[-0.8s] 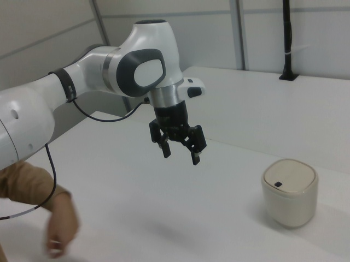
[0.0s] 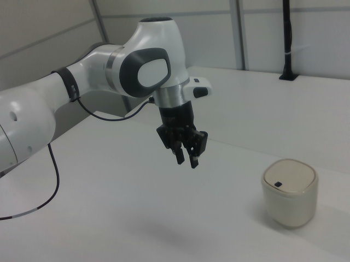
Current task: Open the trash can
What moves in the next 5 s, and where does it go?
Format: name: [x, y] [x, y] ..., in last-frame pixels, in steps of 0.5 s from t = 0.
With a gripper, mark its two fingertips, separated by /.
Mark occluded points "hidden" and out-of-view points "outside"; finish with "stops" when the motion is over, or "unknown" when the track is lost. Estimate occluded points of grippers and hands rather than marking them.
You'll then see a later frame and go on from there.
cream trash can lid: [289, 176] [289, 176] [289, 176] [290, 174] [294, 164] [298, 154] stops
gripper: [198, 167]/[184, 164] [211, 154]/[211, 154] [255, 157]/[255, 157] [289, 185]/[289, 185] [286, 178]/[286, 178] [249, 160]/[249, 160] [211, 157]/[210, 157] [205, 163]/[199, 161] [206, 165]/[184, 160] [208, 164]/[181, 157] [207, 163]/[181, 157]

